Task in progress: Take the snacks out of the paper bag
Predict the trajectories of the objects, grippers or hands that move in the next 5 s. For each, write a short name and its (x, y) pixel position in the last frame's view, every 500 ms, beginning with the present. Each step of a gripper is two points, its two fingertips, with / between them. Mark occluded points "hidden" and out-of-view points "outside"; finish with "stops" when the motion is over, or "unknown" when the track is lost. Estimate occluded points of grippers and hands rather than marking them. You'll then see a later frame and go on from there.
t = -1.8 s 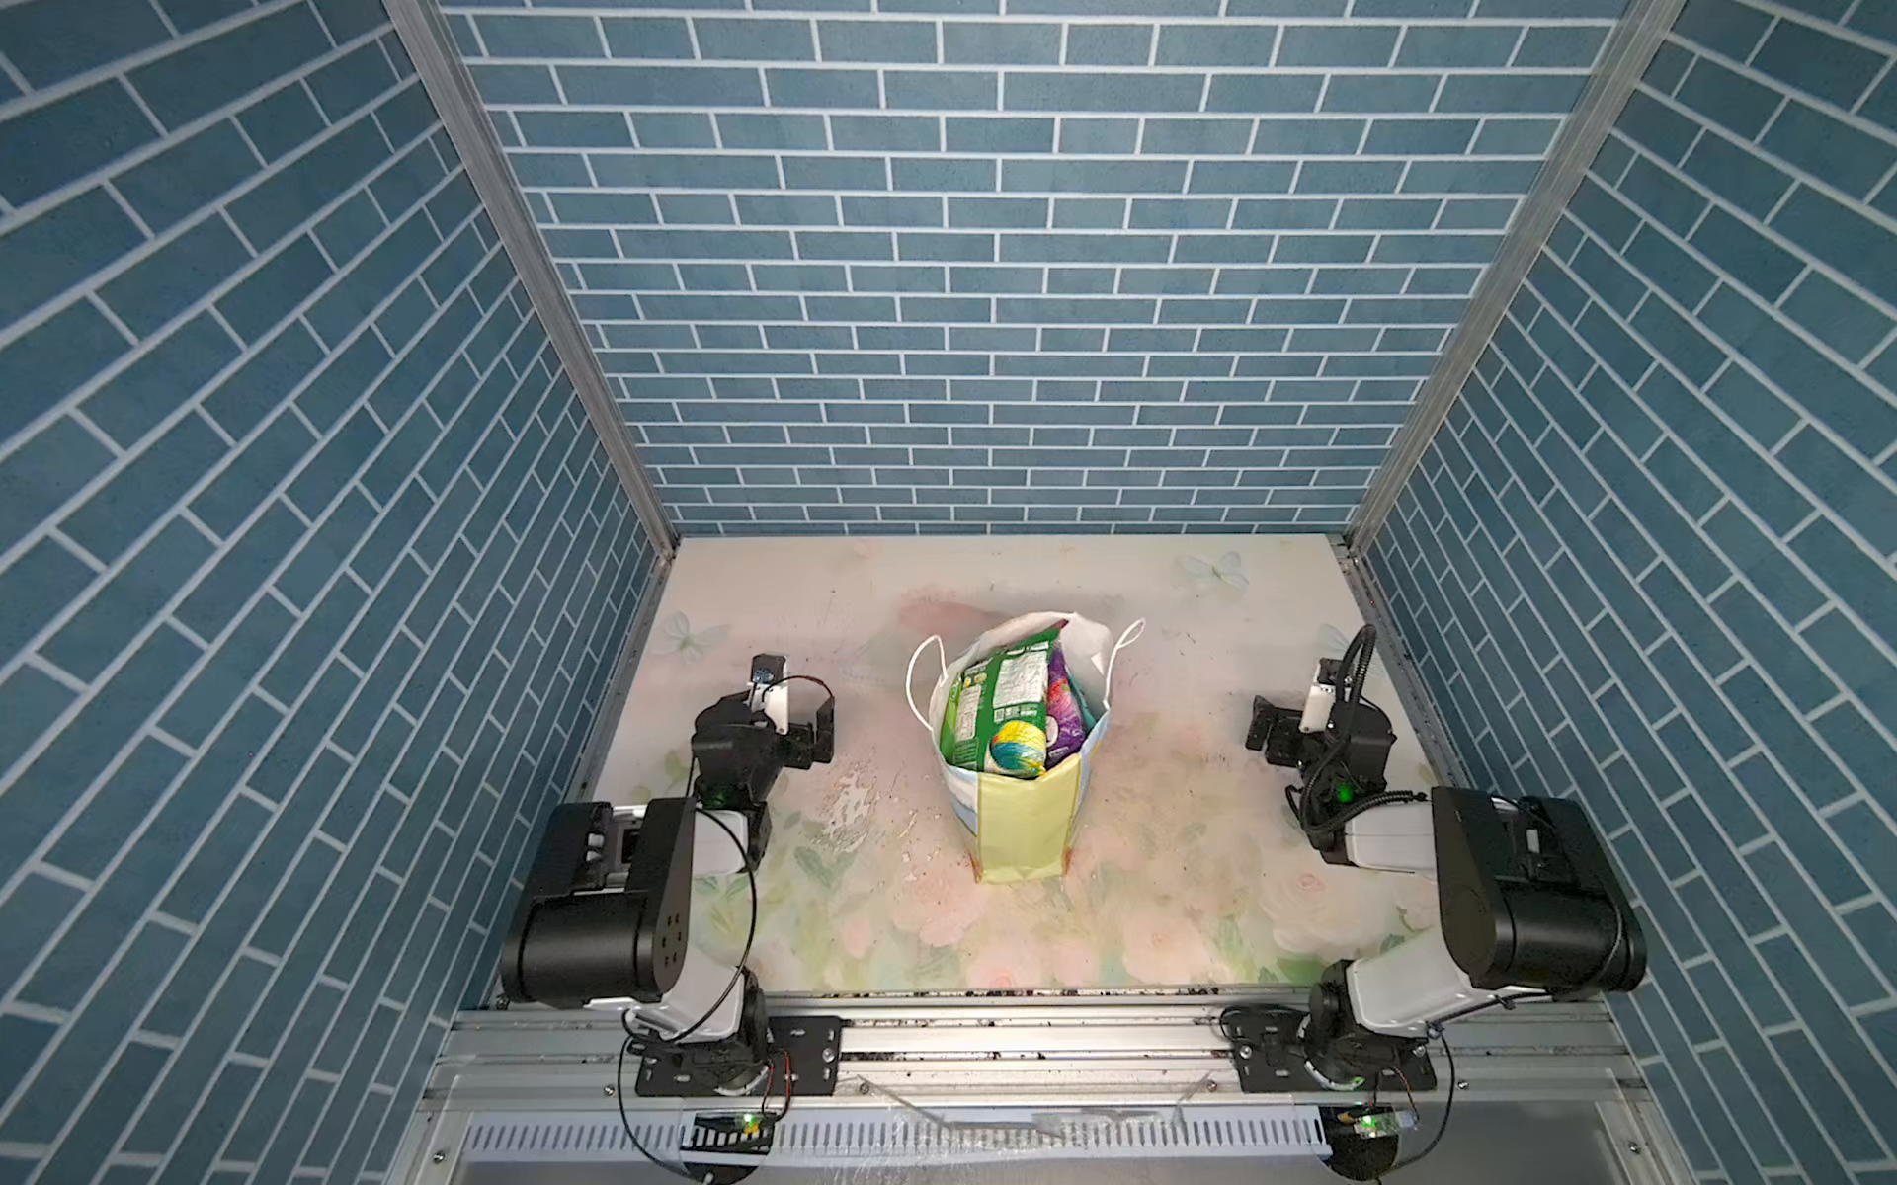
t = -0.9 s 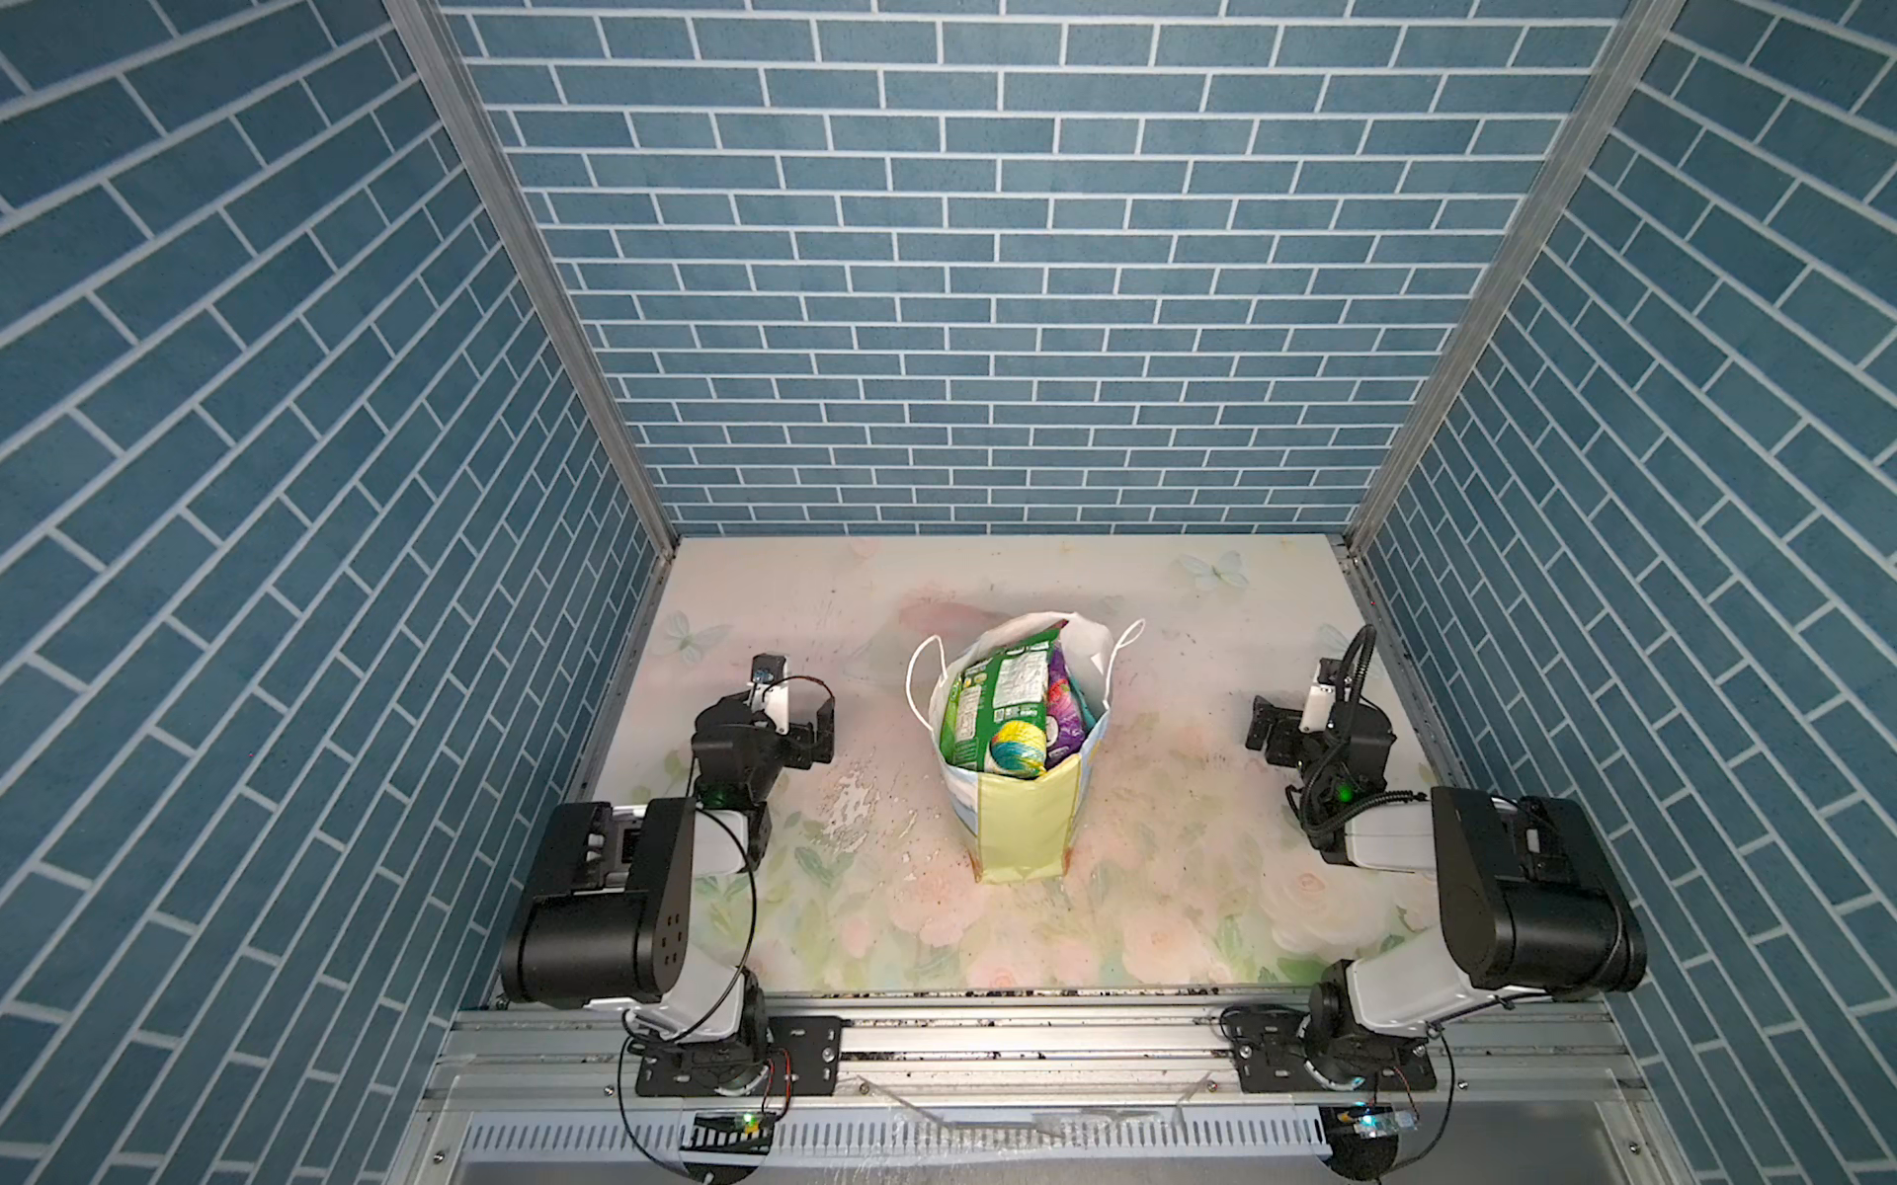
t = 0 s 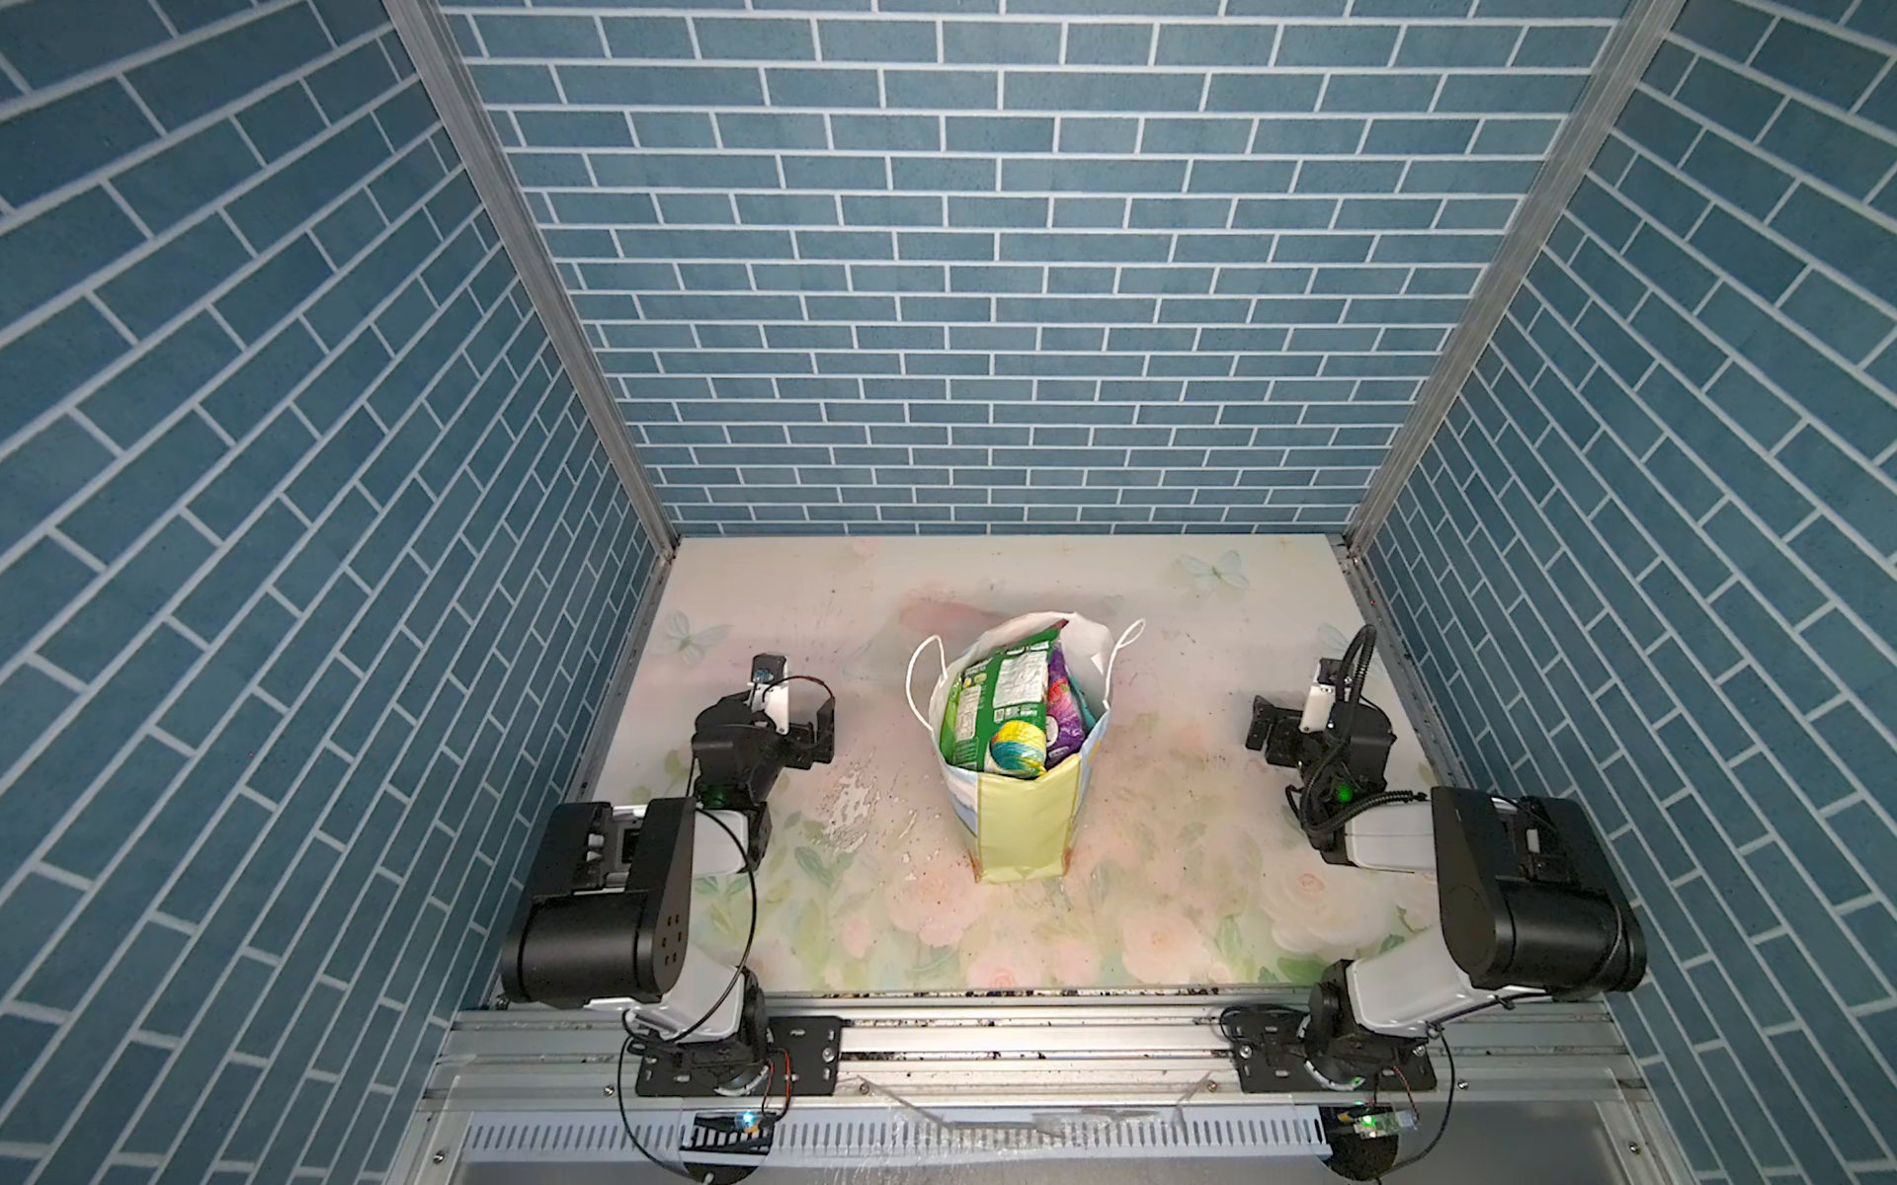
robot's left gripper: (766, 691)/(833, 702) (766, 691)/(833, 702) (771, 667)/(812, 671) (773, 575)/(802, 572) (754, 621)/(790, 618) (762, 633)/(803, 632) (797, 624)/(842, 629) (808, 628)/(860, 639) stops
robot's right gripper: (1258, 700)/(1327, 710) (1259, 699)/(1327, 708) (1277, 696)/(1323, 703) (1365, 617)/(1382, 623) (1319, 594)/(1323, 595) (1210, 637)/(1213, 637) (1063, 653)/(1069, 652) (1041, 674)/(1061, 673) (1029, 679)/(1049, 678) (1034, 674)/(1054, 675) (1034, 664)/(1035, 665)

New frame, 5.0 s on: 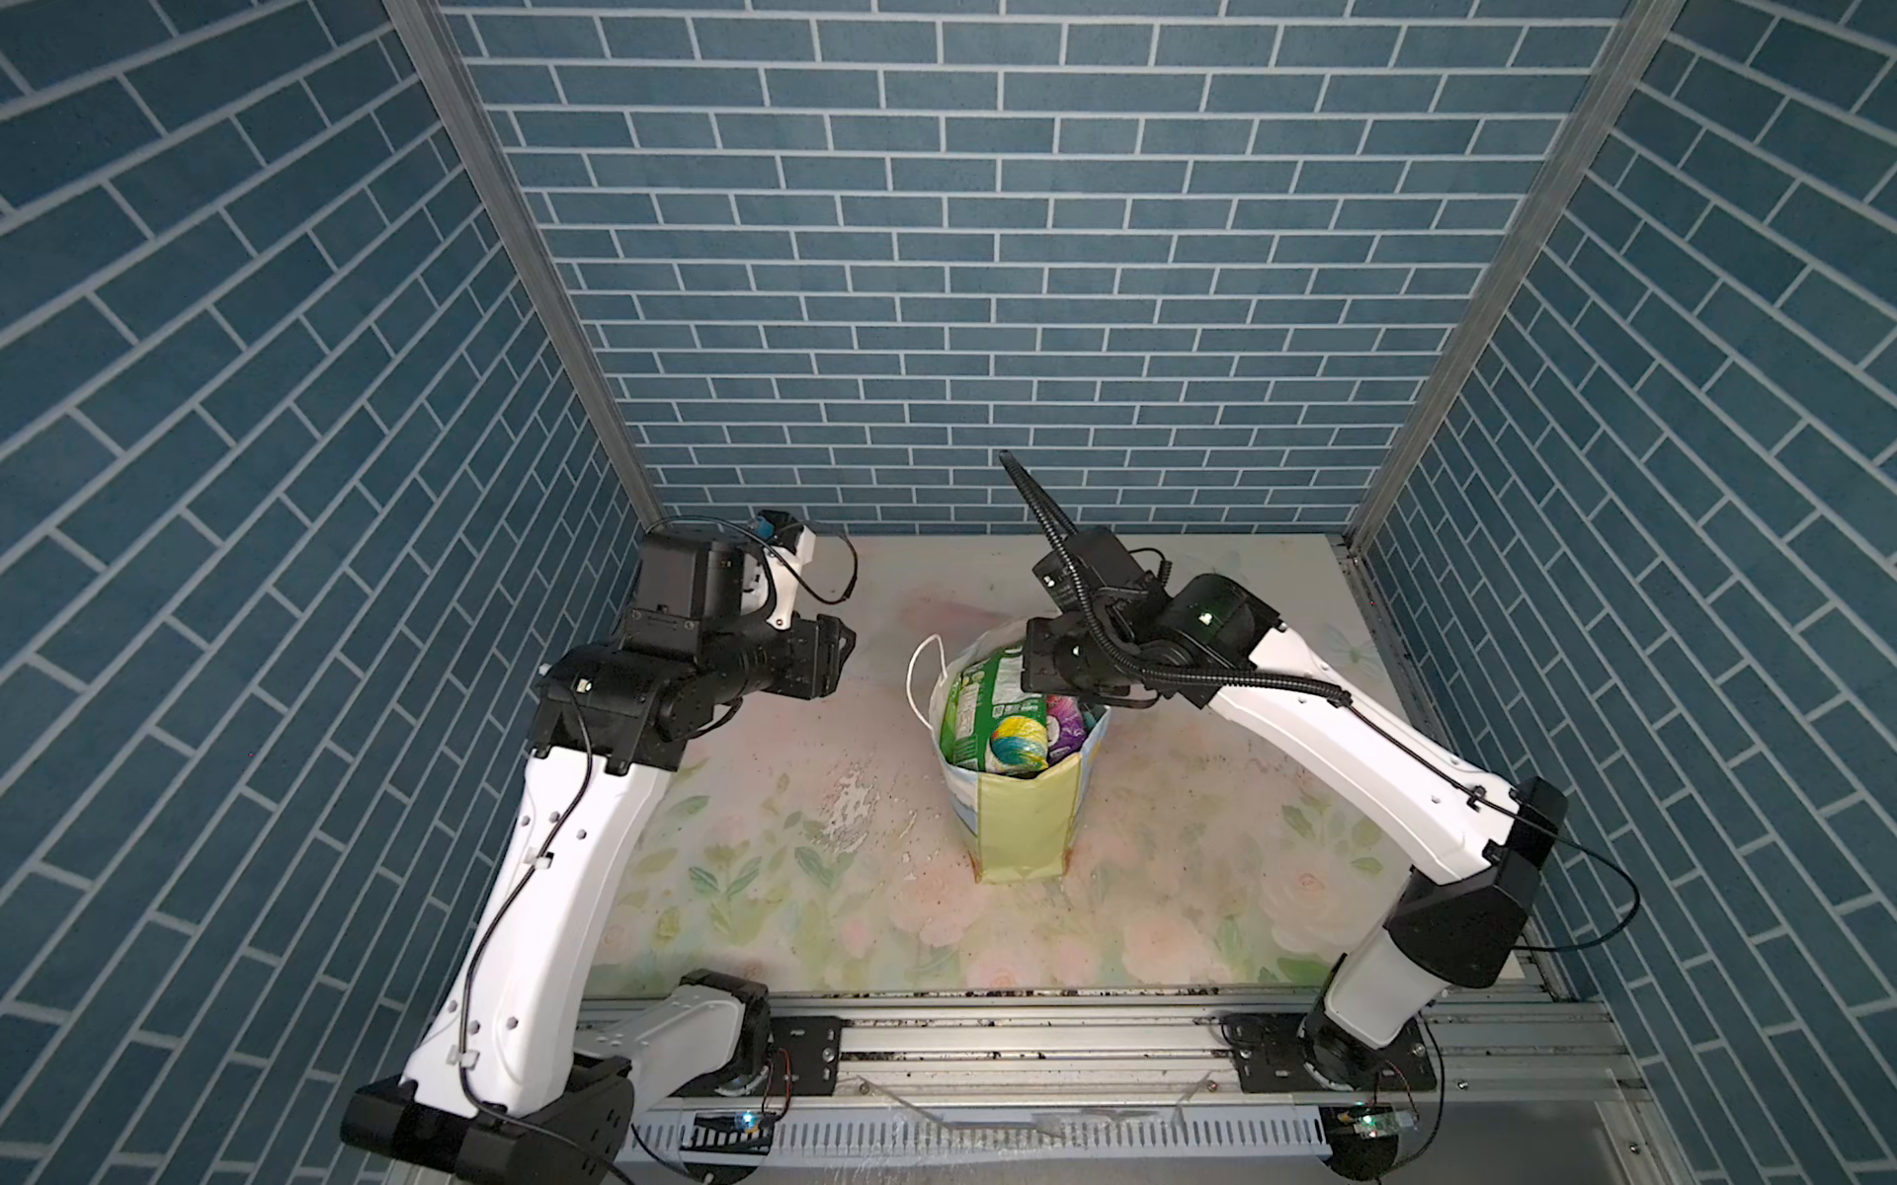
green and yellow snack packet: (1014, 699) (1020, 674) (1026, 649) (1083, 587) (1227, 572) (1288, 637) (1261, 735) (1228, 761) (1210, 765) (1205, 767) (1192, 767)
robot's left gripper: (801, 630)/(854, 640) (809, 625)/(858, 632) (810, 613)/(857, 619) (809, 605)/(856, 612) (809, 584)/(855, 591) (830, 577)/(876, 589) (872, 606)/(916, 624) (885, 631)/(926, 650) (883, 634)/(924, 653) (902, 629)/(942, 648) (918, 632)/(957, 653)
robot's right gripper: (1034, 664)/(1035, 665) (1032, 656)/(1032, 656) (1027, 610)/(1027, 610) (1070, 560)/(1070, 560) (1258, 500)/(1258, 500) (1317, 623)/(1318, 623) (1276, 706)/(1276, 706) (1238, 712)/(1238, 712) (1217, 714)/(1217, 715) (1205, 711)/(1205, 711) (1182, 709)/(1187, 711)

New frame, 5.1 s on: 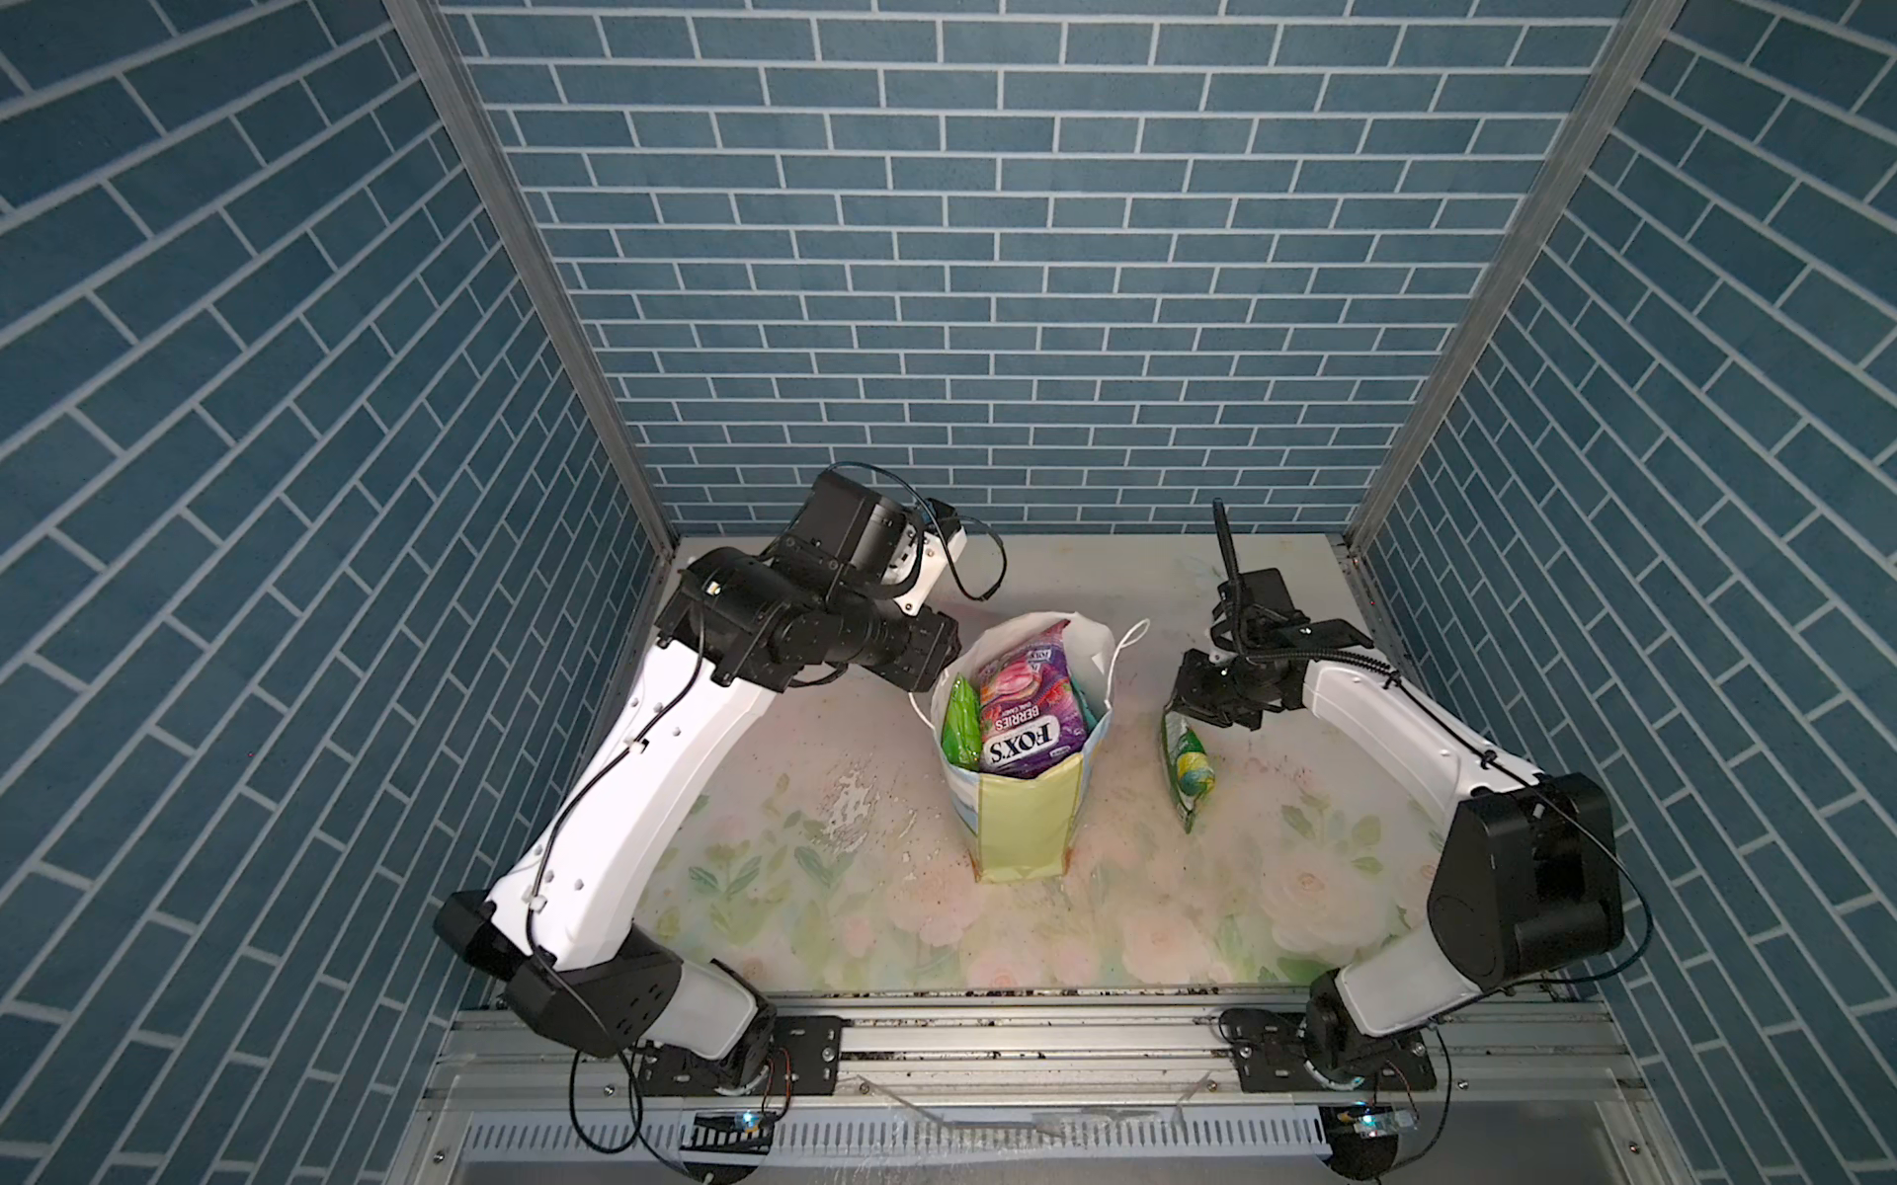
green and yellow snack packet: (1189, 767) (1132, 782) stops
robot's left gripper: (919, 633)/(958, 654) (928, 635)/(963, 655) (988, 638)/(1026, 666) (983, 634)/(1023, 664) (985, 631)/(1029, 664) (1006, 649)/(1049, 680) (1026, 635)/(1071, 664) (1033, 641)/(1075, 668) (1038, 645)/(1069, 666) (1047, 654)/(1048, 654) (1052, 624)/(1052, 624)
robot's right gripper: (1174, 706)/(1179, 708) (1184, 688)/(1186, 688) (1204, 696)/(1214, 701) (1176, 639)/(1191, 649) (1173, 641)/(1197, 658) (1196, 645)/(1224, 660) (1208, 663)/(1239, 675) stops

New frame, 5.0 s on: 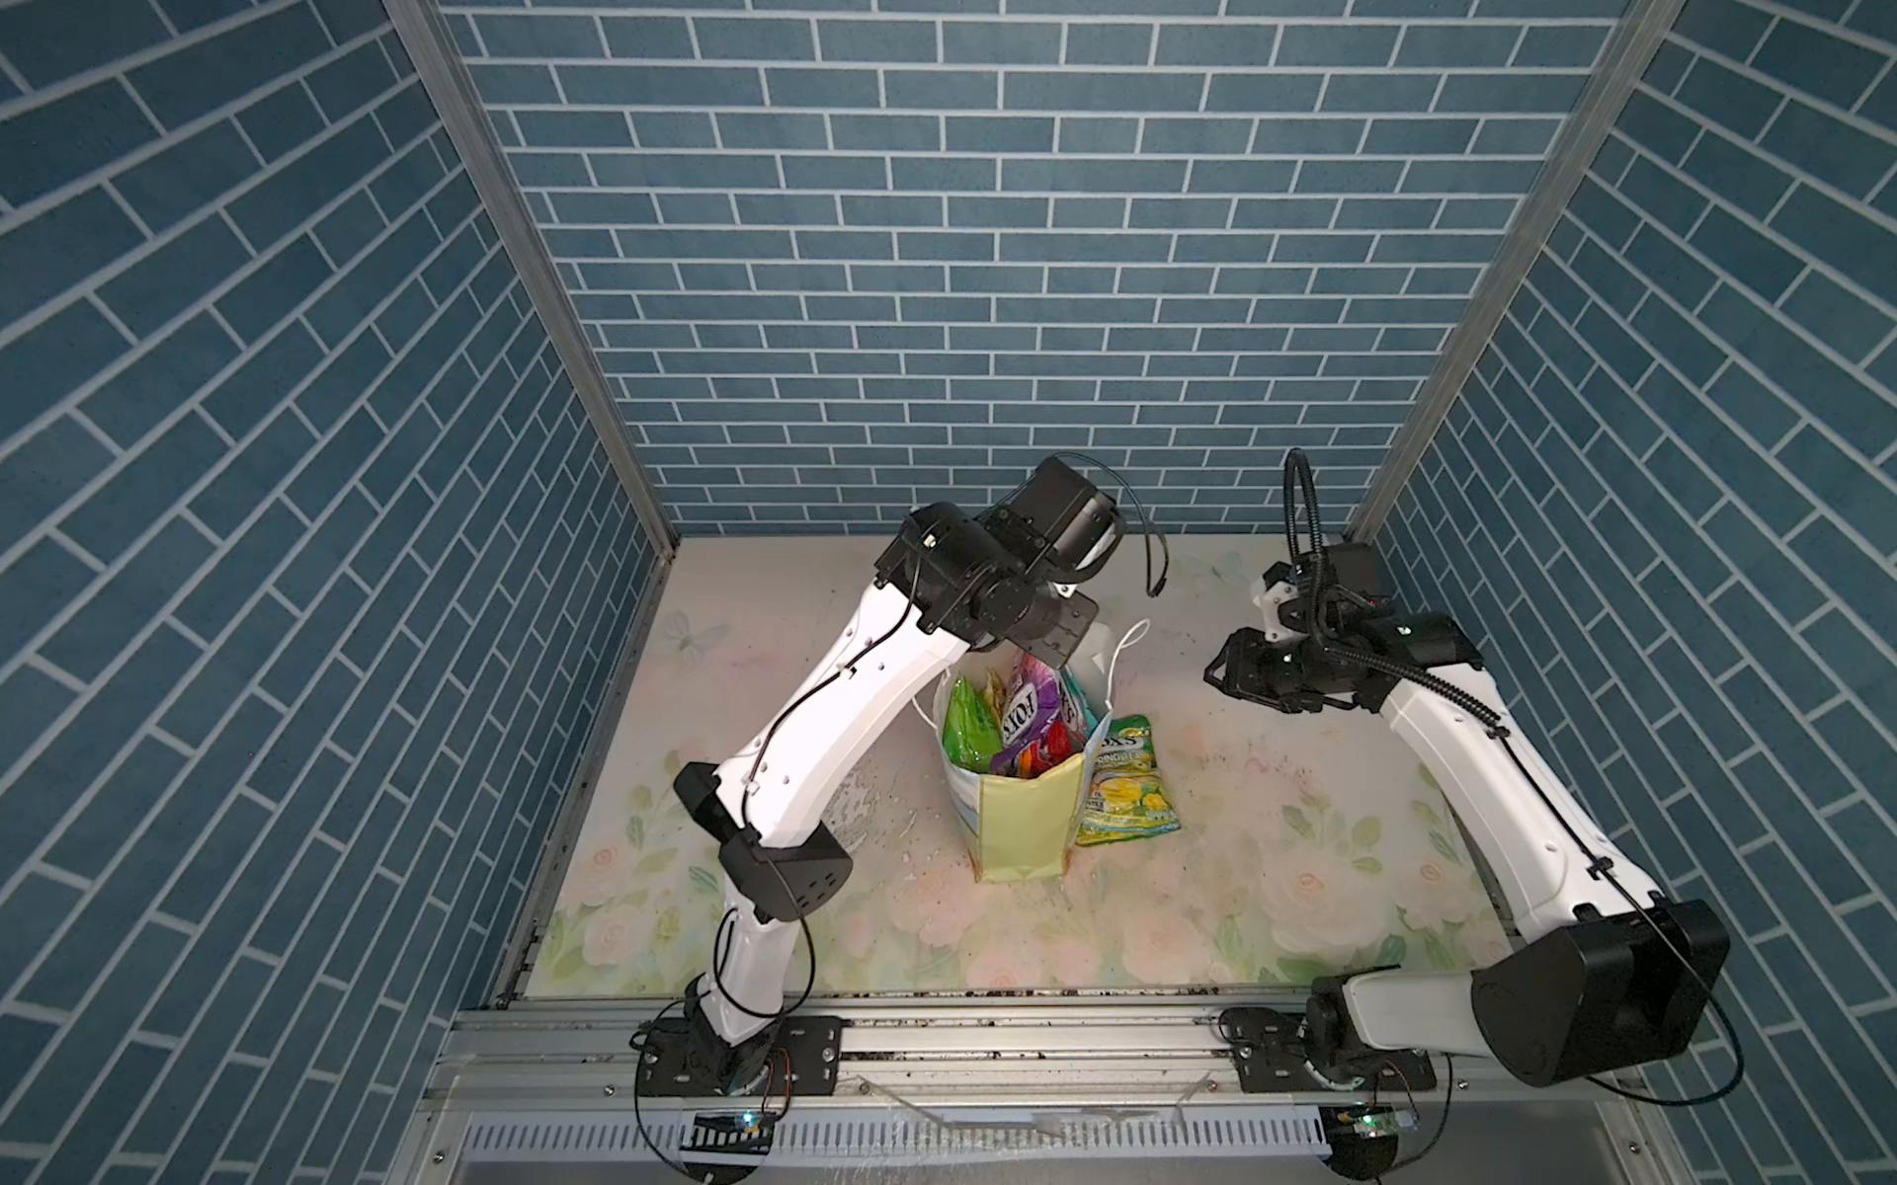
purple Fox's candy packet: (1026, 693) (1008, 631) (839, 616) (848, 709) (871, 755) (875, 747) stops
robot's left gripper: (1052, 621)/(1052, 621) (1016, 576)/(1016, 577) (844, 553)/(844, 553) (834, 676)/(834, 676) (867, 682)/(868, 682) (875, 684)/(891, 689) (844, 654)/(873, 656) (828, 625)/(862, 624) stops
robot's right gripper: (1207, 675)/(1236, 684) (1212, 671)/(1241, 679) (1221, 667)/(1249, 675) (1233, 657)/(1261, 665) (1241, 662)/(1268, 669) (1251, 660)/(1278, 666) (1236, 651)/(1264, 655) (1118, 589)/(1145, 580) (1043, 674)/(1069, 658) stops

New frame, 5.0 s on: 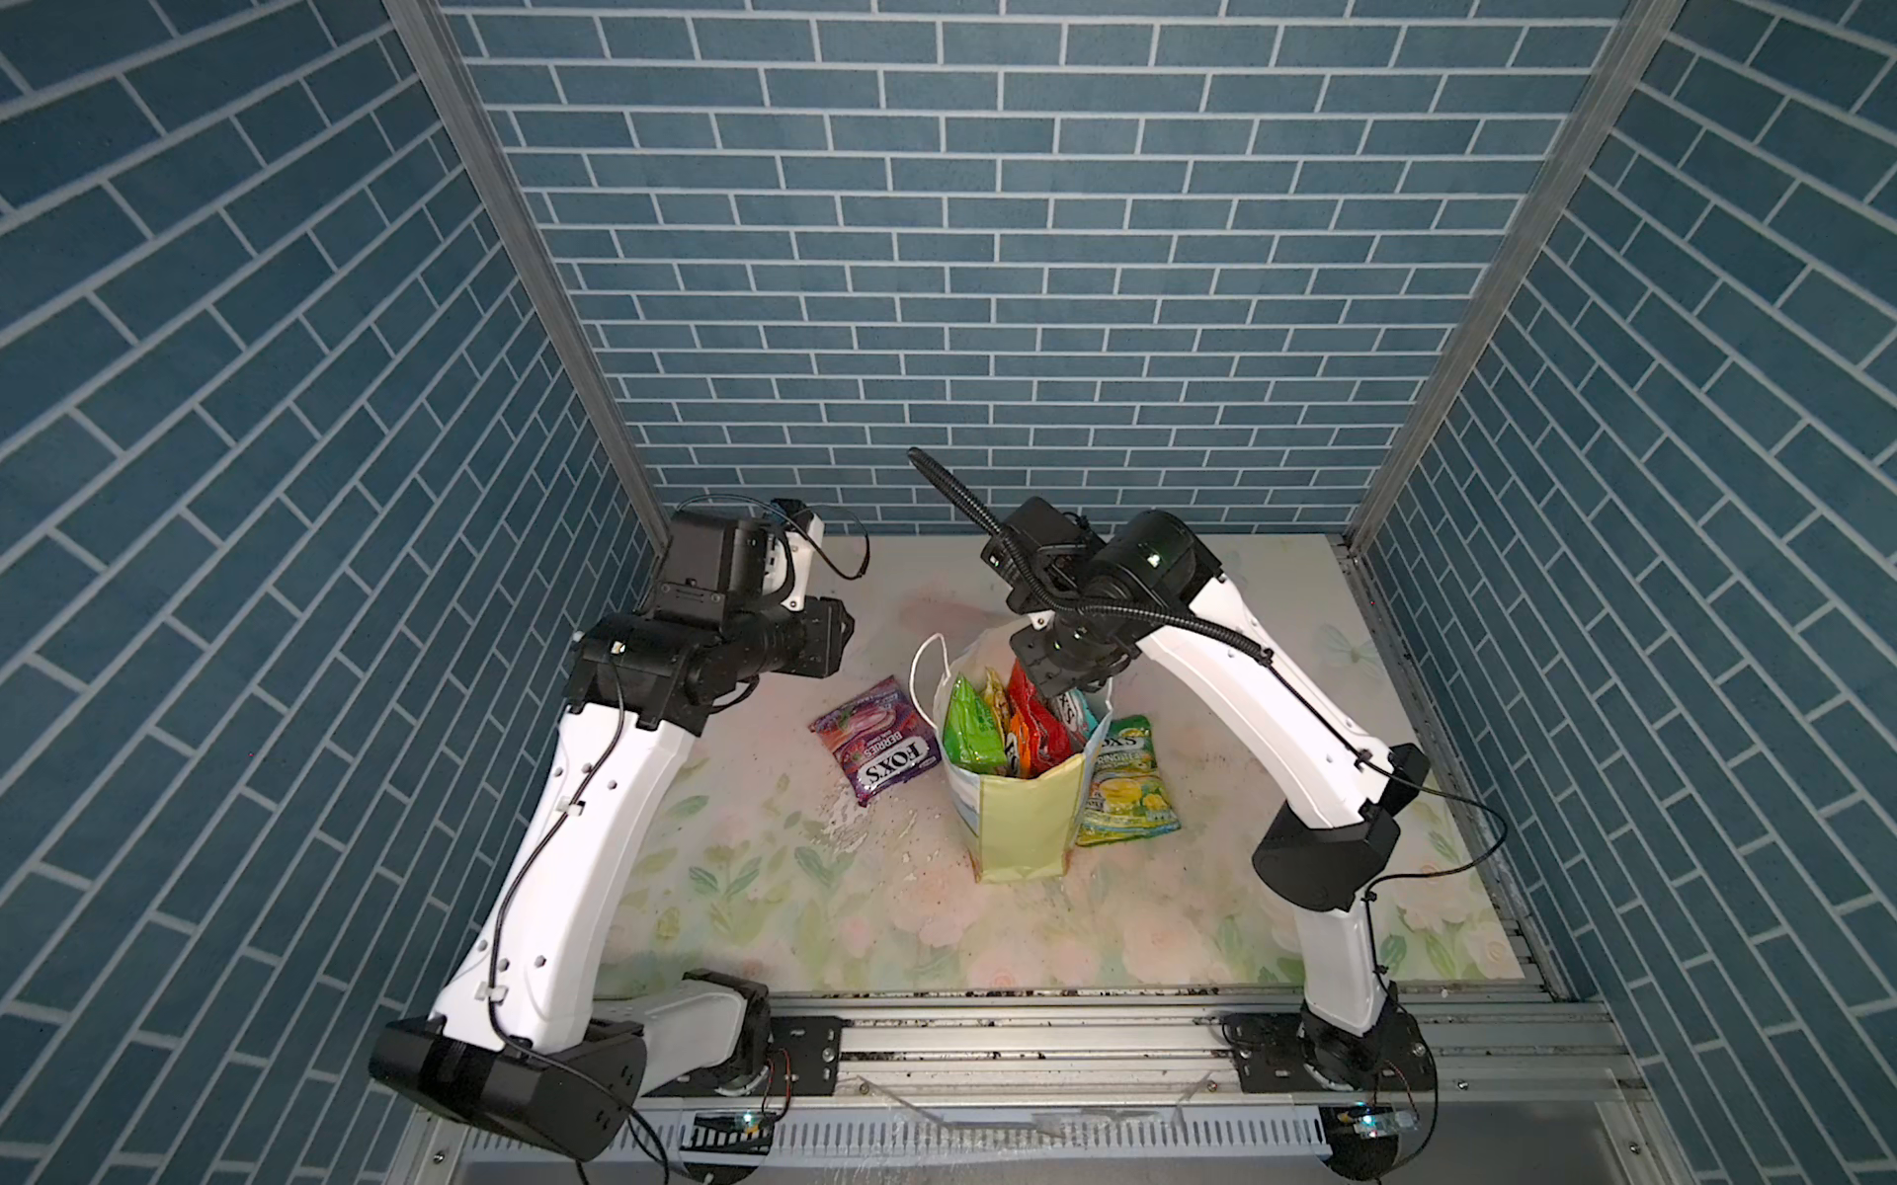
teal Fox's candy packet: (1070, 699) (1072, 701) (1073, 702) (1075, 702) (1076, 702) (1076, 702) (1076, 699) (1075, 689) (1073, 675) (1073, 658) (1064, 621)
robot's left gripper: (813, 621)/(853, 626) (812, 624)/(852, 630) (812, 624)/(852, 630) (812, 624)/(852, 630) (812, 624)/(852, 630) (811, 624)/(852, 630) (821, 632)/(856, 637) (849, 672)/(884, 680) (885, 685)/(917, 694) stops
robot's right gripper: (1045, 668)/(1066, 656) (1049, 675)/(1070, 663) (1060, 684)/(1079, 673) (1067, 687)/(1082, 679) (1067, 692)/(1078, 685) (1070, 687)/(1070, 687) (1068, 679)/(1069, 679) (1067, 665)/(1067, 665) (1064, 647)/(1065, 647) (1073, 637)/(1073, 637) (1062, 606)/(1062, 606)

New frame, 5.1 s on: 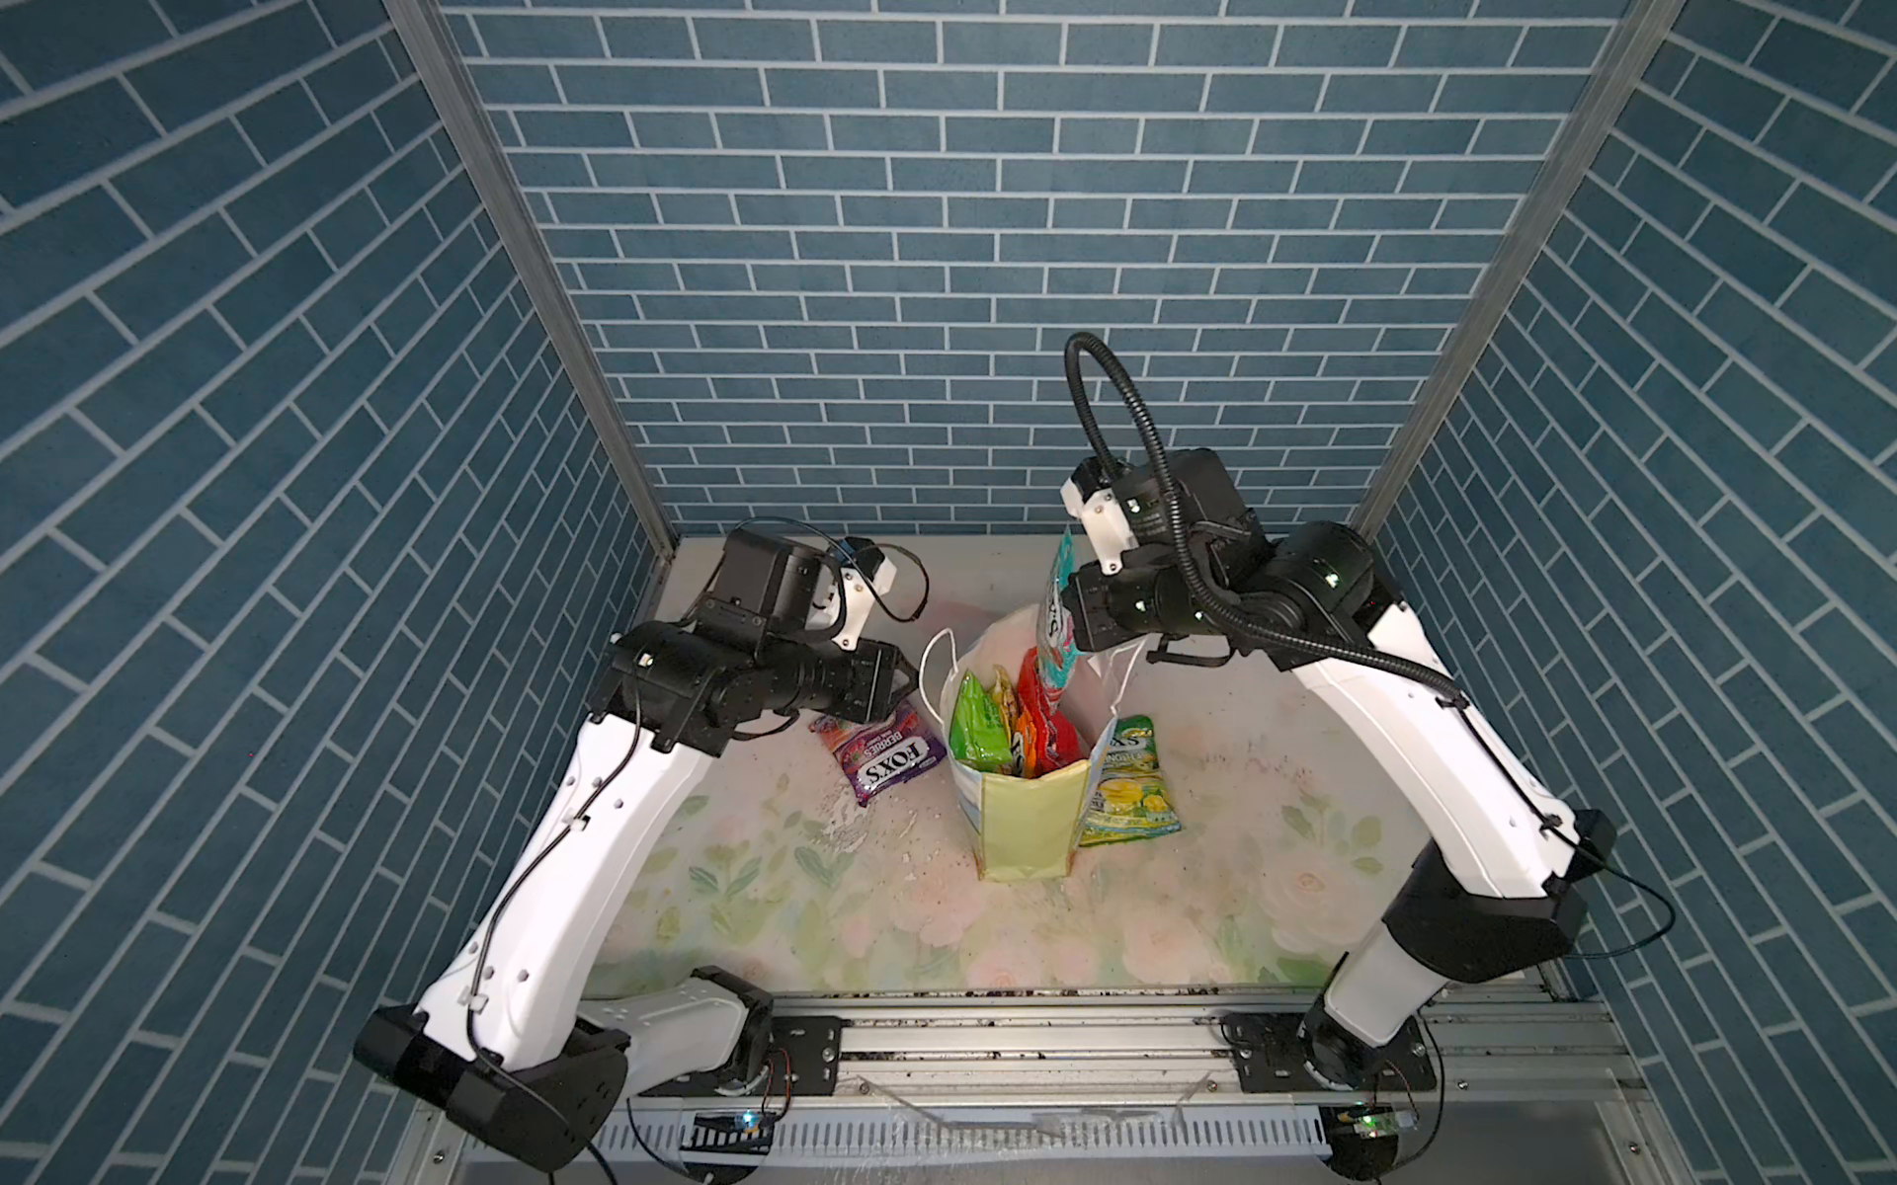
teal Fox's candy packet: (1061, 610) (1180, 524) (1423, 601) (1342, 677) (1279, 744) (1239, 744) (1237, 748) (1235, 759) (1236, 774) stops
robot's left gripper: (886, 673)/(919, 682) (877, 653)/(913, 662) (874, 638)/(911, 648) (880, 628)/(916, 638) (878, 631)/(915, 641) (875, 631)/(912, 641) (872, 634)/(909, 645) (856, 626)/(895, 638) (862, 626)/(900, 639) (879, 586)/(914, 604) (989, 660)/(1017, 689)
robot's right gripper: (1066, 597)/(1066, 597) (1202, 527)/(1202, 527) (1415, 590)/(1416, 590) (1379, 680)/(1380, 680) (1290, 714)/(1290, 714) (1245, 715)/(1245, 715) (1247, 724)/(1248, 724) (1277, 754)/(1281, 755) (1273, 768)/(1289, 774) (1282, 731)/(1297, 738) (1283, 674)/(1298, 680)

